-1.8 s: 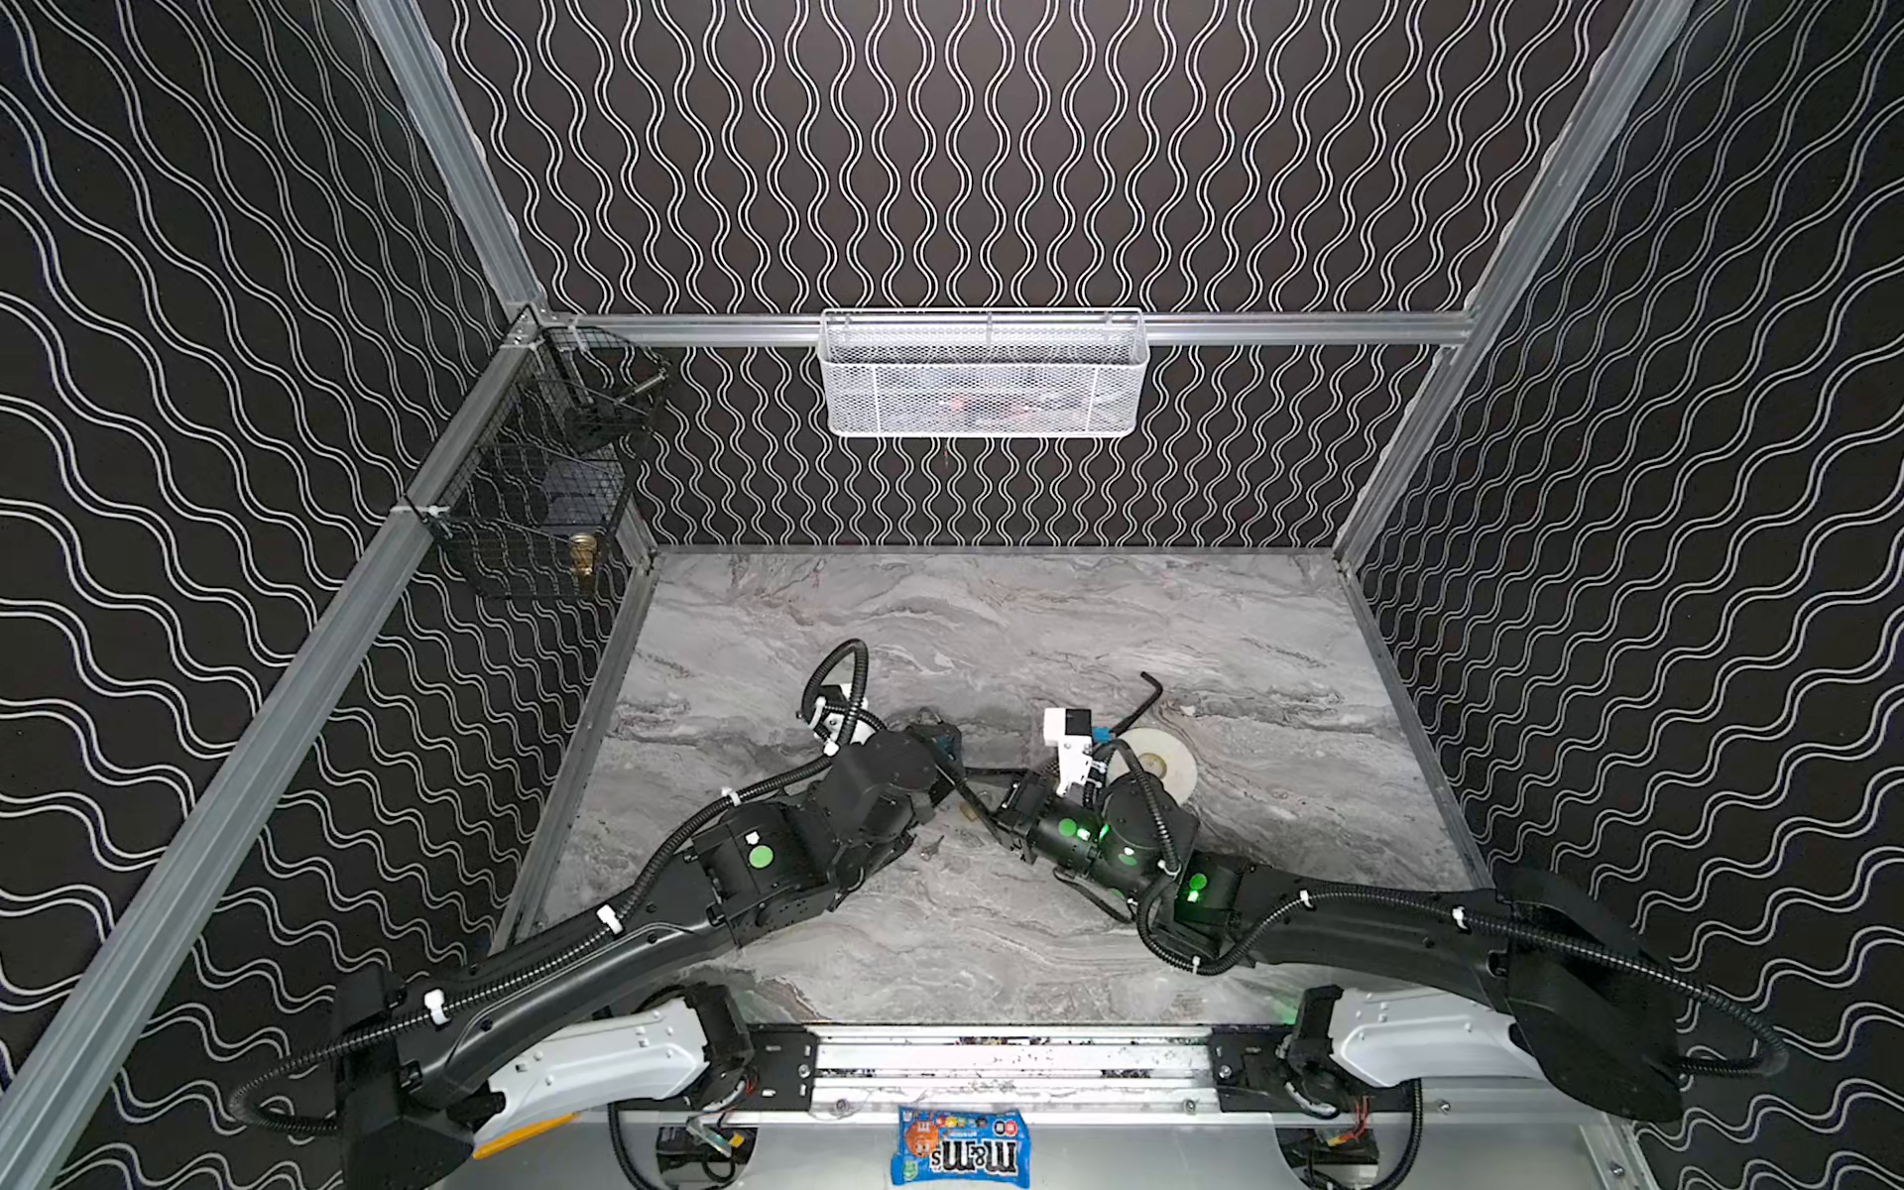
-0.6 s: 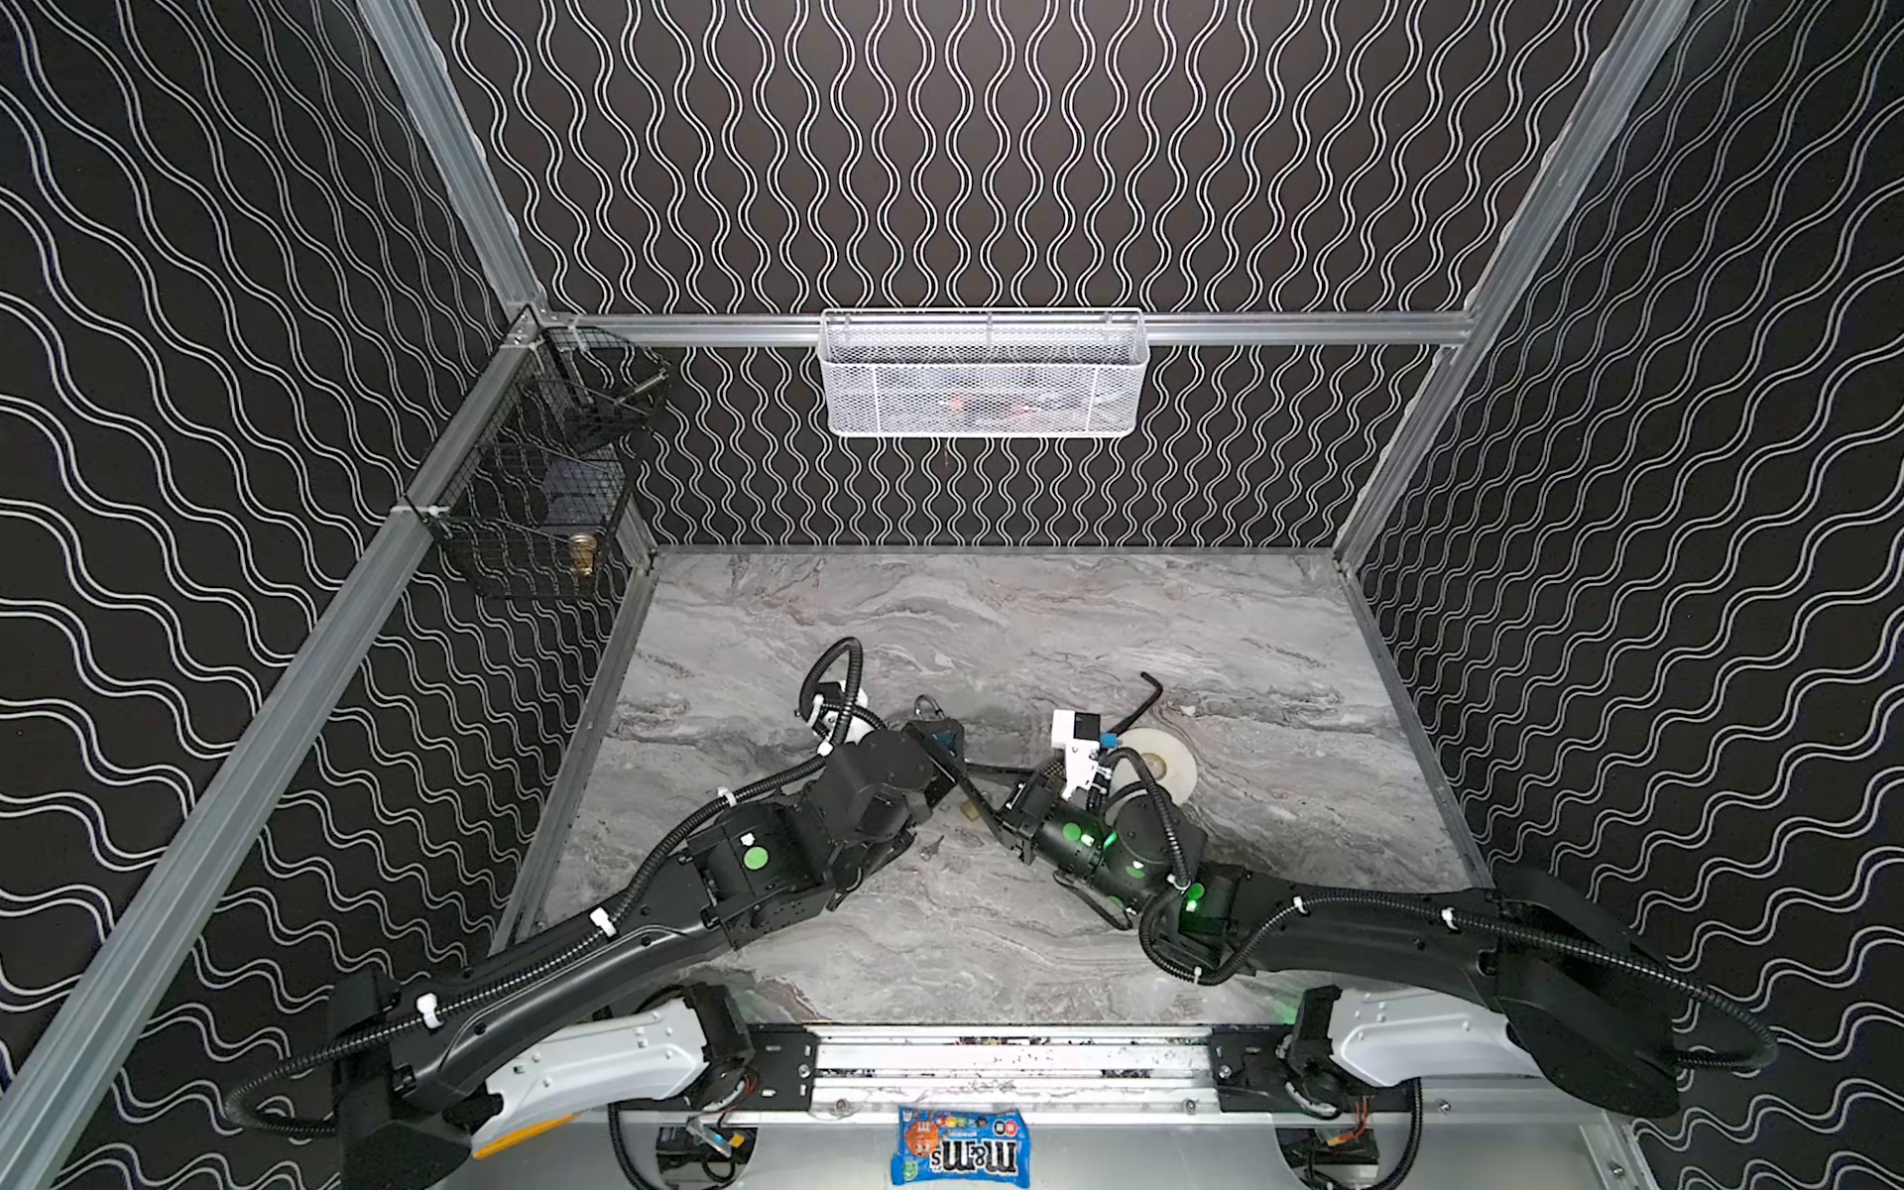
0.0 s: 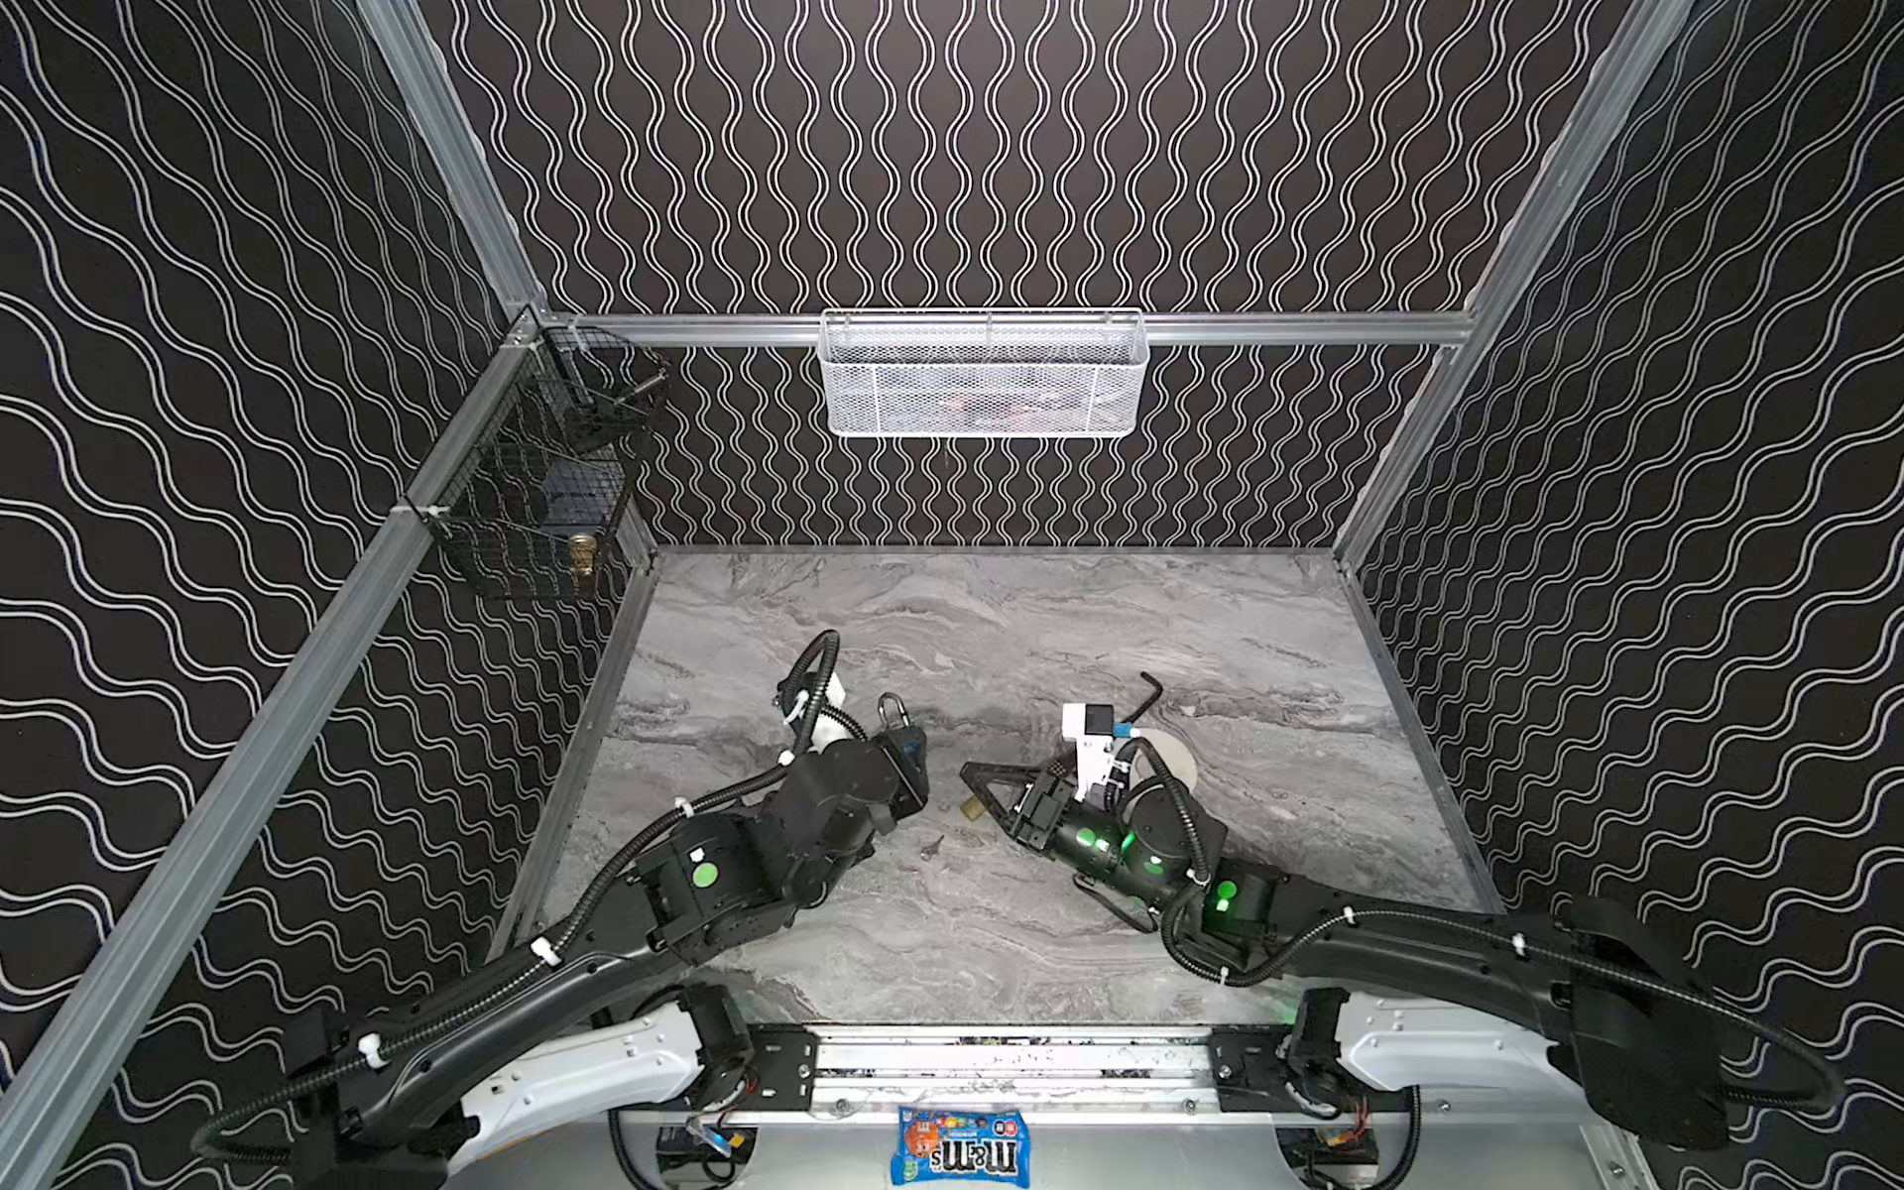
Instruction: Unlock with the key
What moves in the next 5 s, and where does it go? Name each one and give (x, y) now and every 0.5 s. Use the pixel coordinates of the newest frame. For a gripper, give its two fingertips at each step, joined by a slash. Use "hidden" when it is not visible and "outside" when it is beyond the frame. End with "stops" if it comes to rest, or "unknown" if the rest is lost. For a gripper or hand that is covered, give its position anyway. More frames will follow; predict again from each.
blue padlock: (901, 732) (926, 776) (943, 791) (949, 793) (952, 793) (940, 790) hidden hidden hidden hidden hidden
robot's left gripper: (893, 747)/(918, 734) (913, 779)/(940, 796) (932, 781)/(956, 804) (931, 781)/(955, 804) (932, 782)/(956, 805) (924, 774)/(950, 795) (868, 821)/(897, 830) (855, 860)/(883, 866) (854, 871)/(883, 875) (847, 874)/(887, 879) (840, 833)/(902, 837)
robot's right gripper: (966, 769)/(976, 774) (996, 743)/(1031, 743) (954, 745)/(998, 731) (958, 745)/(1008, 727) (973, 764)/(1023, 742) (988, 782)/(1035, 761) (998, 795)/(1046, 780) (997, 822)/(1043, 813) (1002, 833)/(1046, 826) (998, 837)/(1042, 831) (980, 839)/(1026, 830)

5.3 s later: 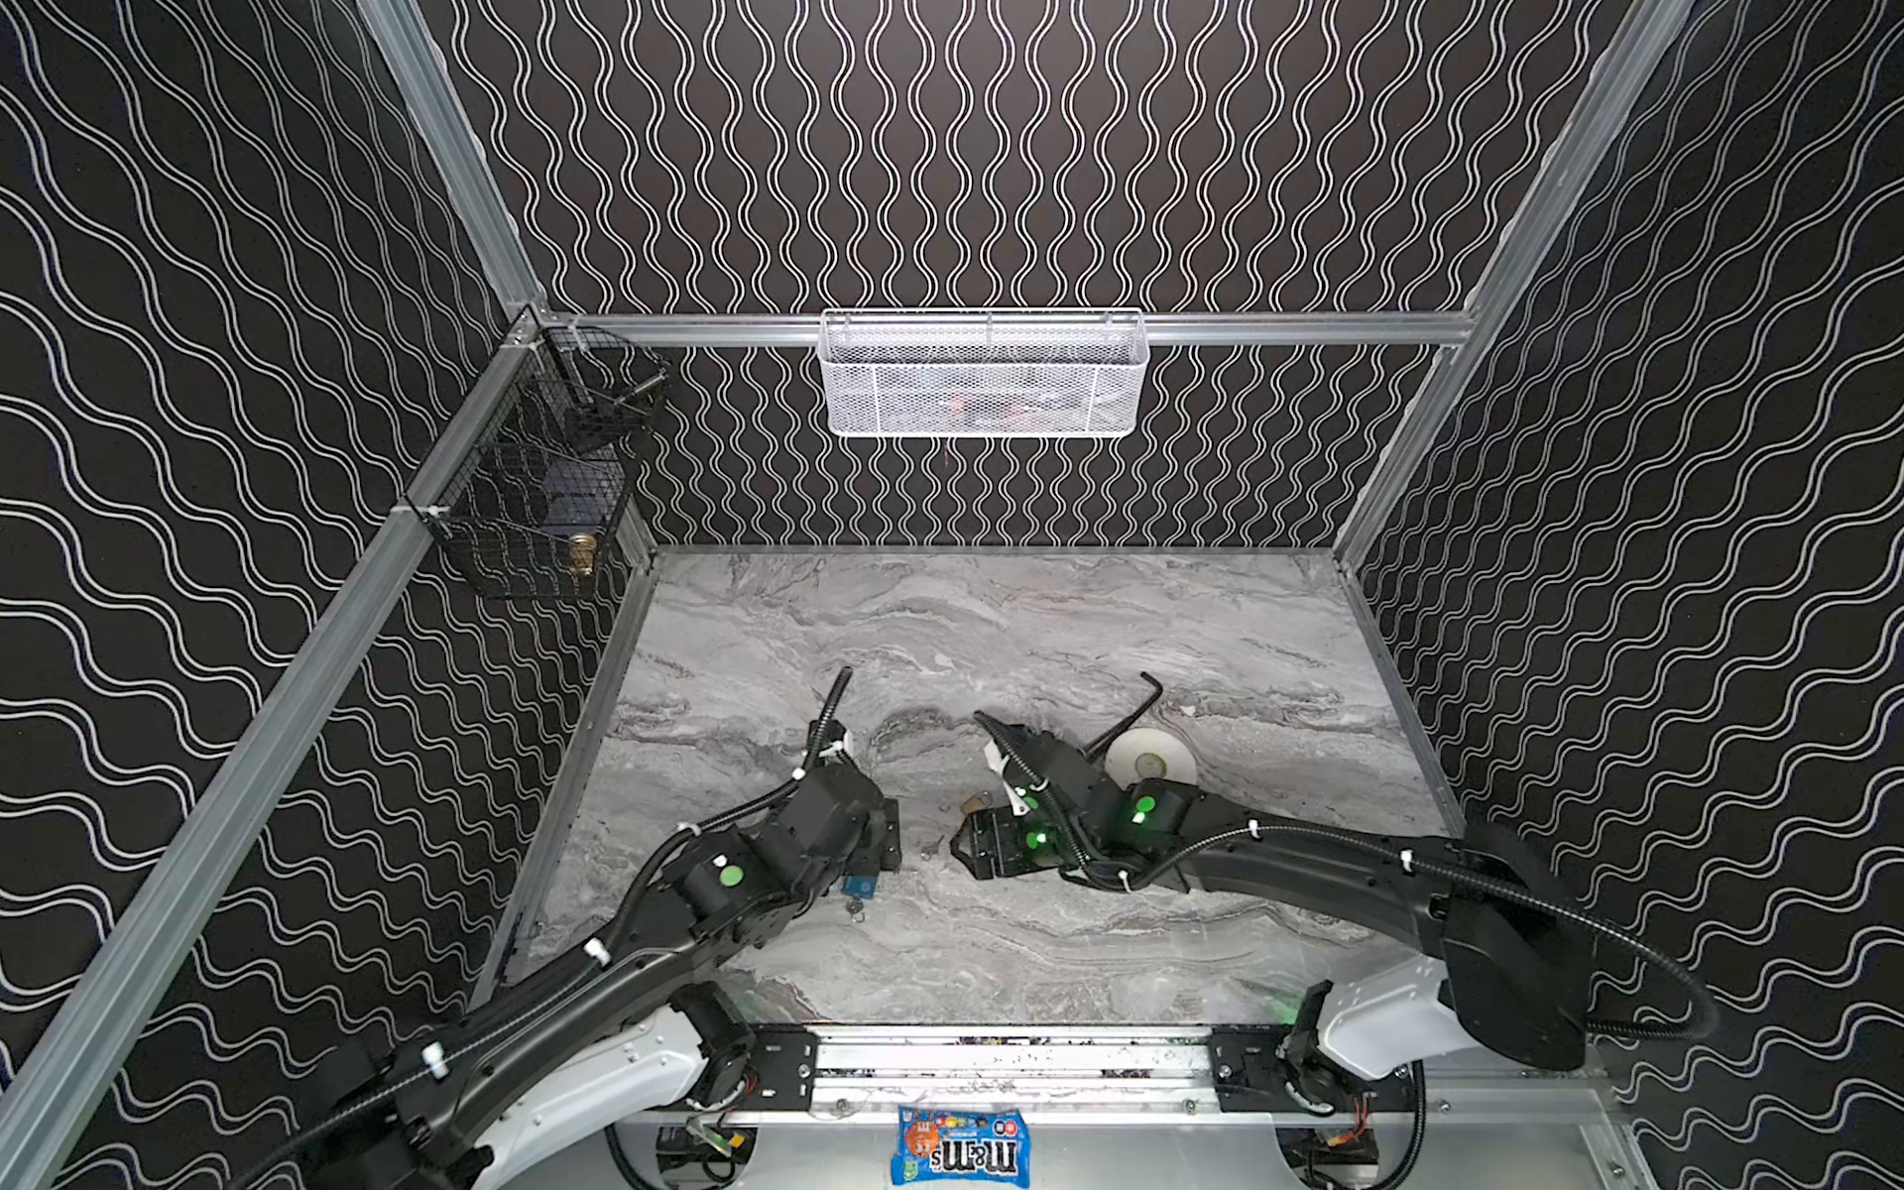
robot's left gripper: (823, 812)/(893, 811) (796, 822)/(875, 817) (781, 834)/(858, 822) (771, 839)/(847, 824) (777, 842)/(852, 826) (780, 842)/(854, 824) (769, 843)/(843, 820) (772, 845)/(846, 823) (773, 847)/(847, 824) (777, 845)/(851, 823) (789, 841)/(858, 817)
robot's right gripper: (952, 849)/(1003, 836) (922, 845)/(977, 833) (918, 842)/(971, 835) (911, 841)/(953, 835) (921, 846)/(953, 841) (939, 849)/(970, 845) (929, 851)/(953, 845) (939, 850)/(957, 844) (940, 848)/(947, 845) (944, 848)/(944, 847) (955, 845)/(955, 845)

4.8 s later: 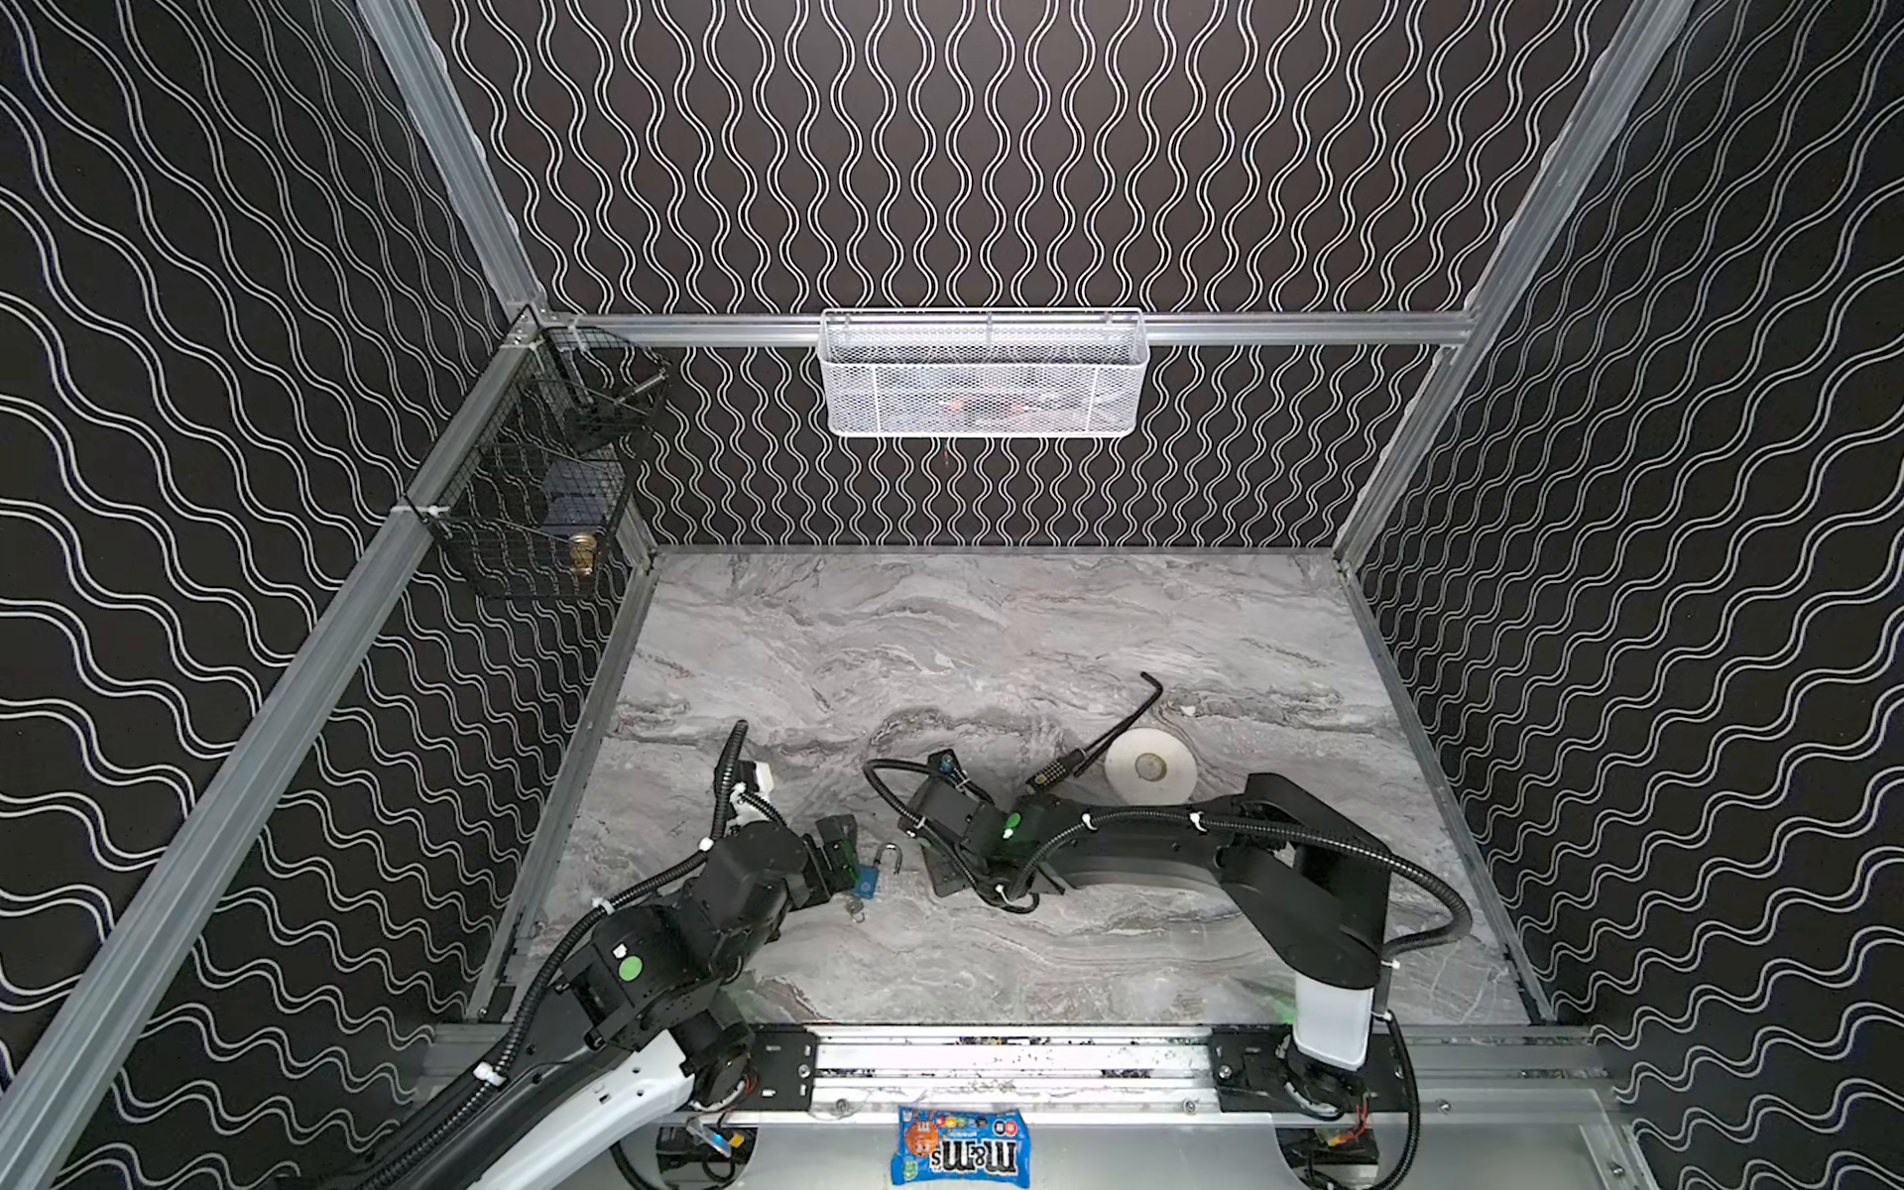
robot's left gripper: (779, 843)/(851, 821) (813, 829)/(873, 799) (881, 802)/(928, 766) (942, 778)/(980, 741) (961, 766)/(993, 726) (956, 760)/(979, 723) (943, 755)/(958, 729) (940, 753)/(946, 742) (947, 748)/(948, 748) (934, 747)/(934, 747) (959, 753)/(960, 753)
robot's right gripper: (950, 847)/(950, 847) (966, 839)/(966, 839) (982, 822)/(982, 822) (979, 793)/(979, 793) (960, 771)/(960, 771) (948, 770)/(948, 770) (951, 775)/(951, 775) (962, 774)/(963, 774) (968, 779)/(968, 779) (972, 782)/(1001, 765) (993, 783)/(1015, 765)

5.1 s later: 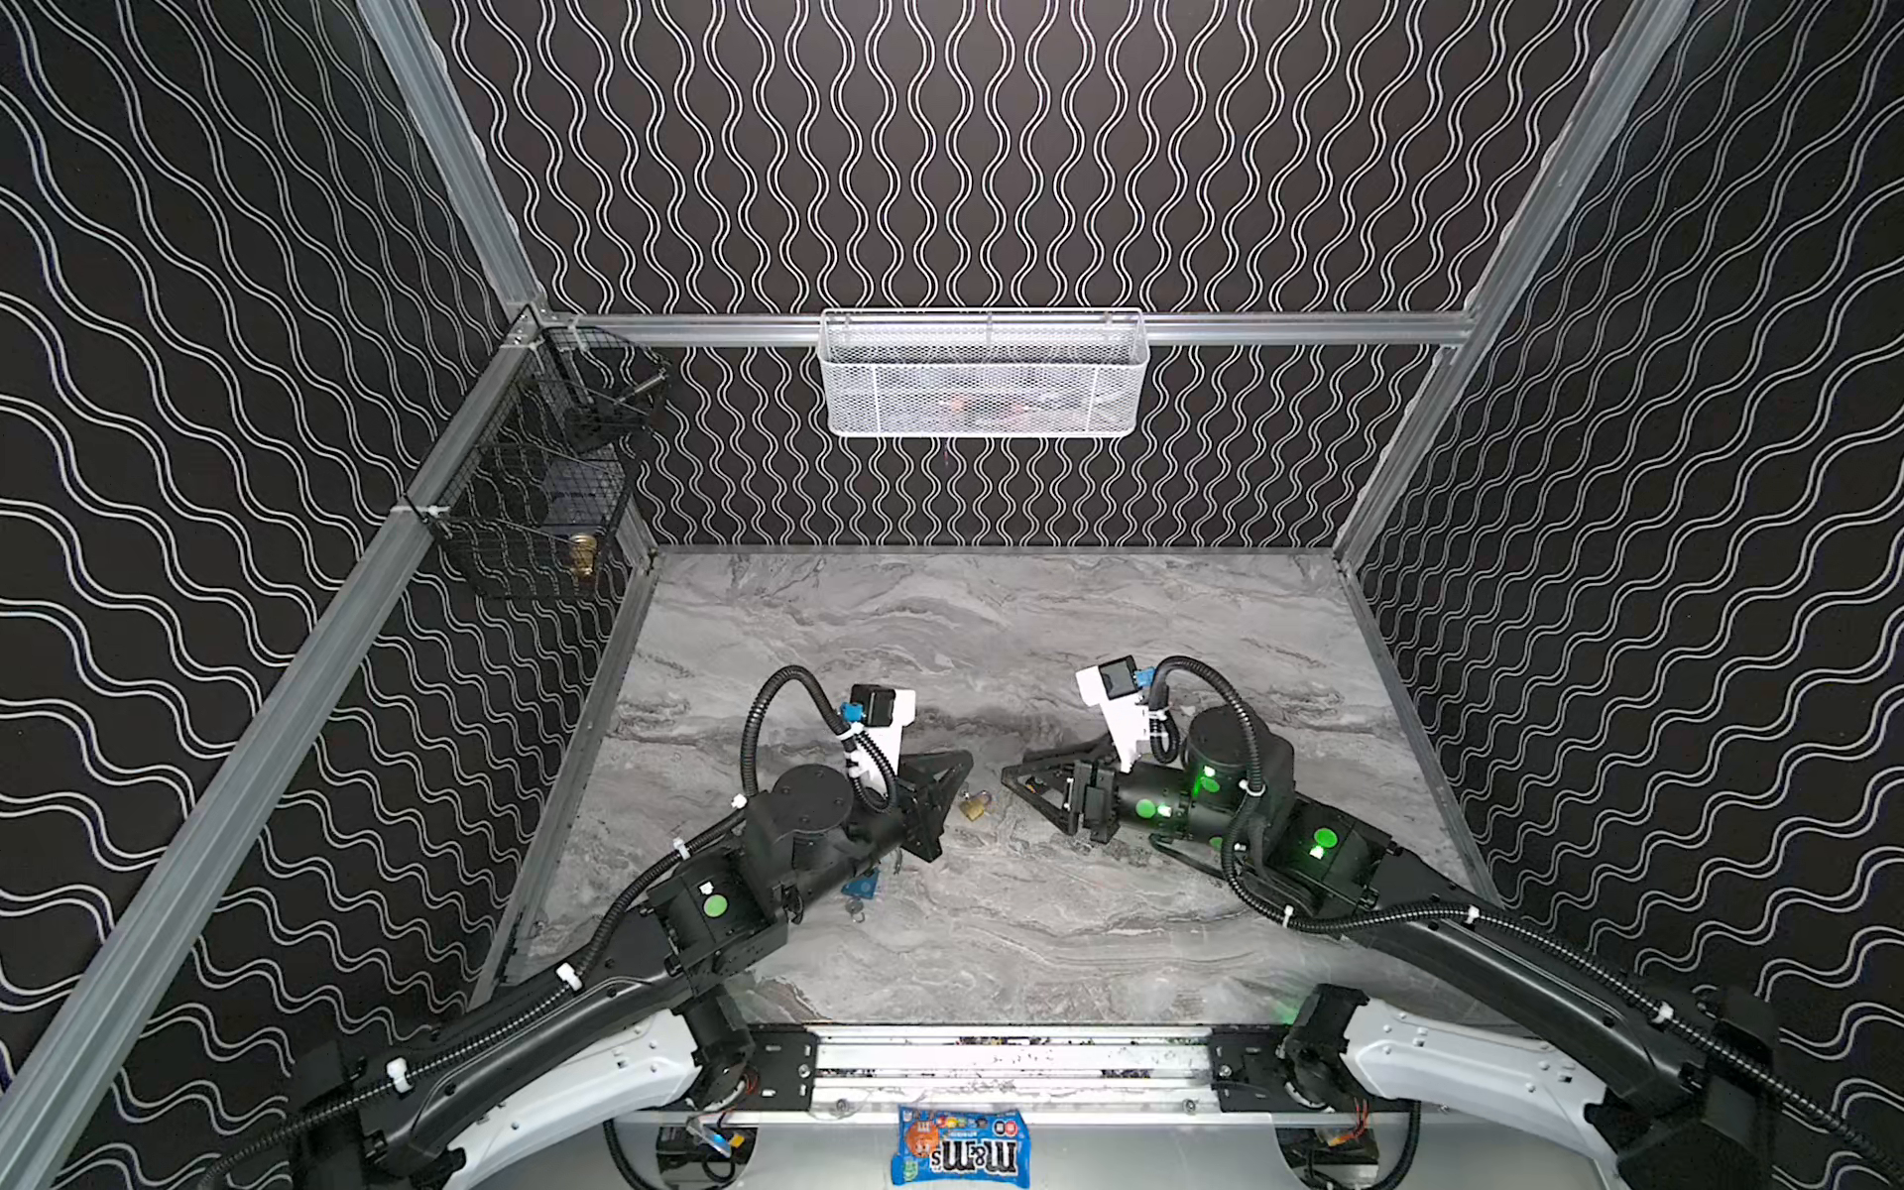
small silver key: hidden hidden hidden hidden hidden hidden hidden (1011, 765) (1026, 792) (1038, 810) (1042, 811)
robot's left gripper: (968, 757)/(969, 757) (997, 753)/(997, 753) (1007, 754)/(1007, 754) (1007, 751)/(1007, 751) (1007, 750)/(1007, 750) (997, 735)/(1015, 748) (976, 729)/(1002, 741) (962, 725)/(995, 729) (943, 753)/(983, 753) (956, 775)/(1000, 778) (959, 792)/(1005, 798)
robot's right gripper: (1003, 777)/(1021, 762) (1005, 797)/(1011, 784) (998, 794)/(1000, 786) (996, 790)/(996, 787) (996, 786)/(996, 786) (999, 780)/(999, 780) (1018, 778)/(1018, 778) (1015, 773)/(1015, 772) (1037, 811)/(1038, 810) (1040, 824)/(1040, 824) (1045, 824)/(1046, 824)

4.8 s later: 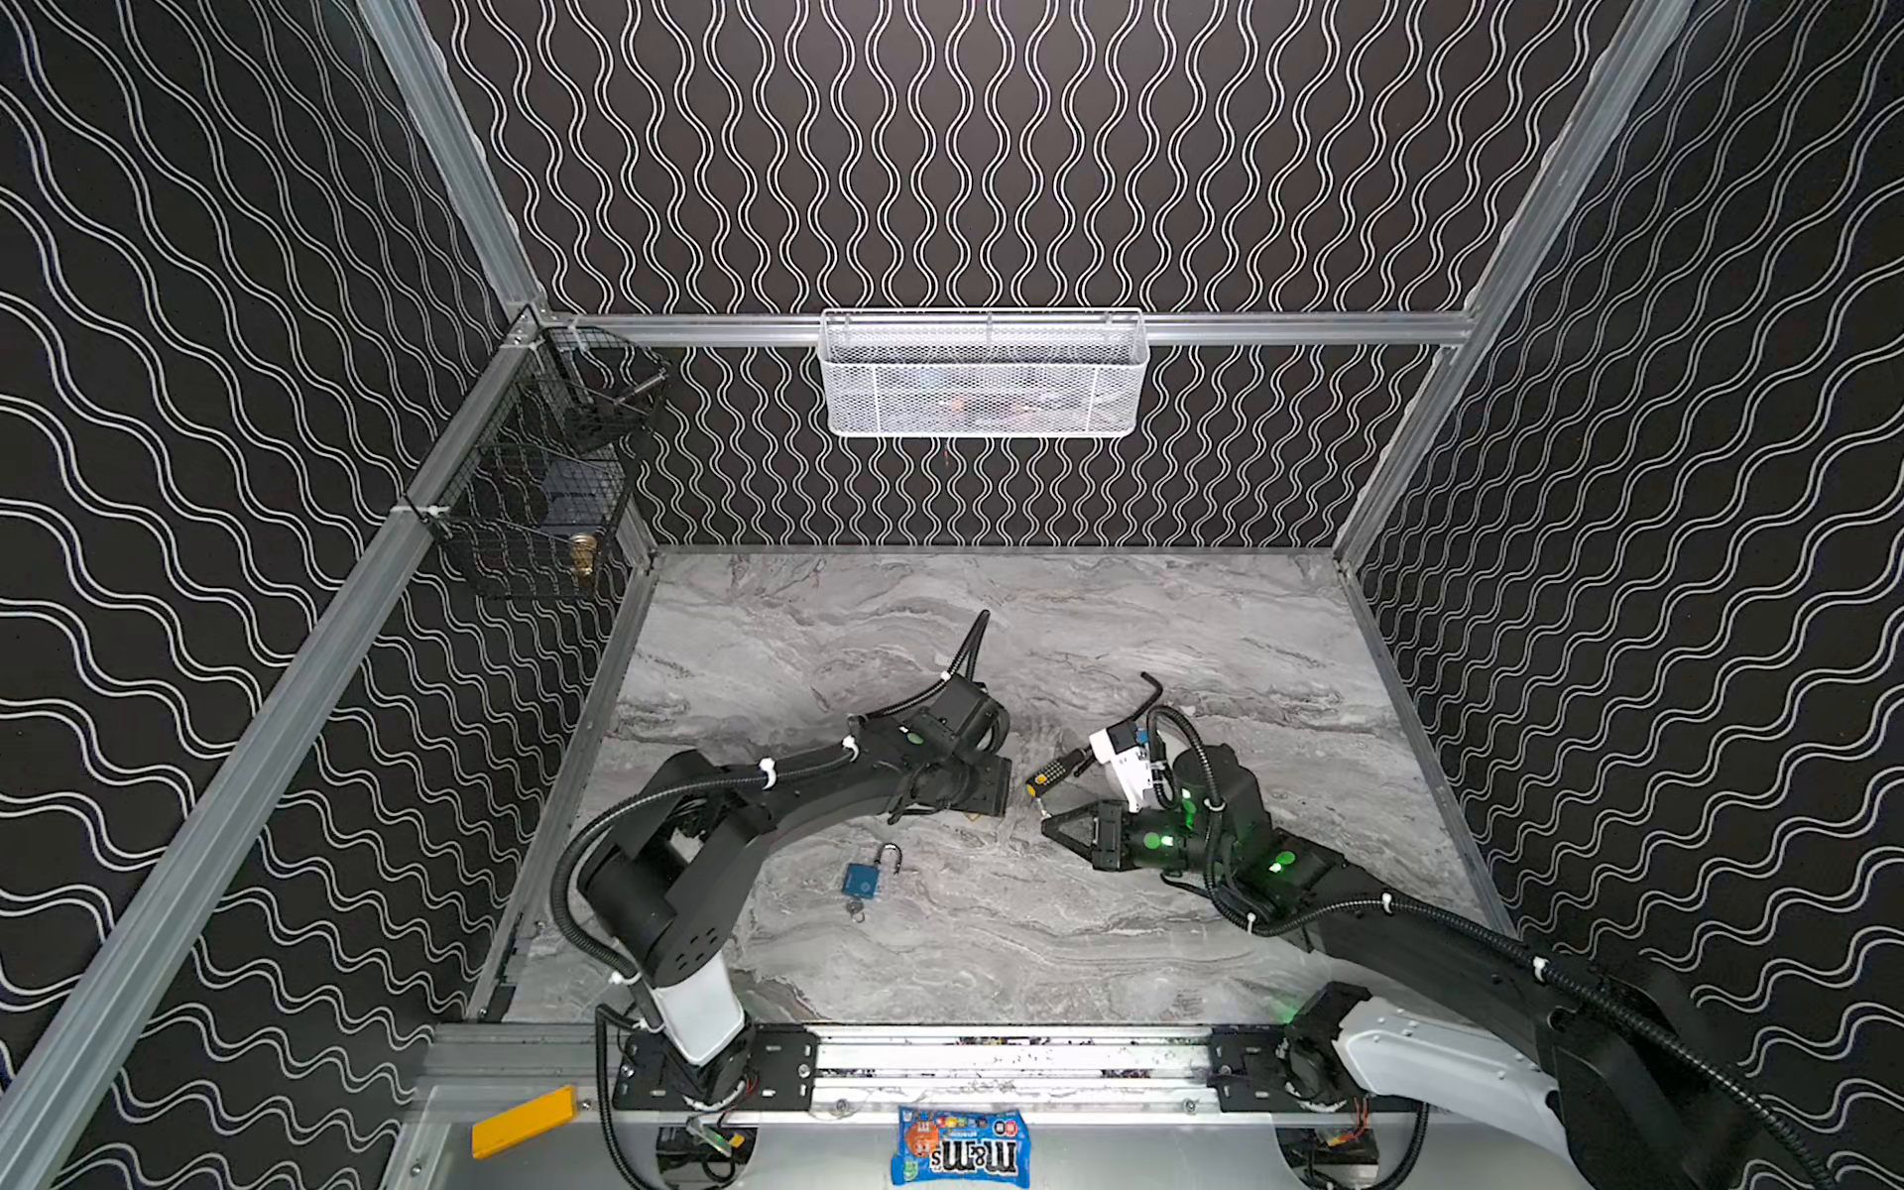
robot's left gripper: (961, 786)/(1006, 791) (961, 795)/(1007, 802) (972, 807)/(1015, 817) (966, 808)/(1004, 814) (967, 811)/(995, 815) (971, 811)/(992, 814) (963, 818)/(979, 821) (953, 797)/(970, 796) (934, 761)/(951, 755) (952, 764)/(971, 759) (953, 767)/(972, 762)
robot's right gripper: (1043, 826)/(1044, 825) (1047, 822)/(1047, 822) (1049, 818)/(1050, 818) (1053, 817)/(1053, 817) (1051, 819)/(1051, 819) (1051, 818)/(1051, 818) (1052, 818)/(1052, 818) (1054, 826)/(1054, 826) (1011, 862)/(1012, 863) (980, 834)/(980, 834) (968, 825)/(968, 825)

